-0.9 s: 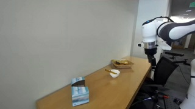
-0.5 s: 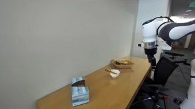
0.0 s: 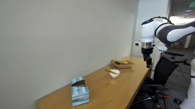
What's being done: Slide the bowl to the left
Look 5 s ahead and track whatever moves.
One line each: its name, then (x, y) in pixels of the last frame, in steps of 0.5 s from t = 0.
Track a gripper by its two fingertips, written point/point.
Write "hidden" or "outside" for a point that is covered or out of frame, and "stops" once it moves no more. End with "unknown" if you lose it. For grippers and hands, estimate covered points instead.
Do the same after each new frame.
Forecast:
white bowl: (115, 73) (115, 73) (115, 73) (115, 73) (115, 73) (115, 73) (114, 76) (115, 80) (116, 82) stops
yellow utensil: (111, 72) (111, 72) (111, 72) (111, 72) (111, 72) (111, 72) (110, 72) (111, 75) (112, 77) (112, 78) (112, 78)
gripper: (145, 61)/(148, 67) (128, 62)/(131, 68) (118, 68)/(121, 73) (115, 72)/(117, 76) (115, 75)/(117, 79) (116, 77)/(116, 78) (115, 78)/(115, 78) (115, 84)/(115, 85) (117, 87)/(117, 88) (118, 87)/(118, 90) (118, 81)/(118, 88)

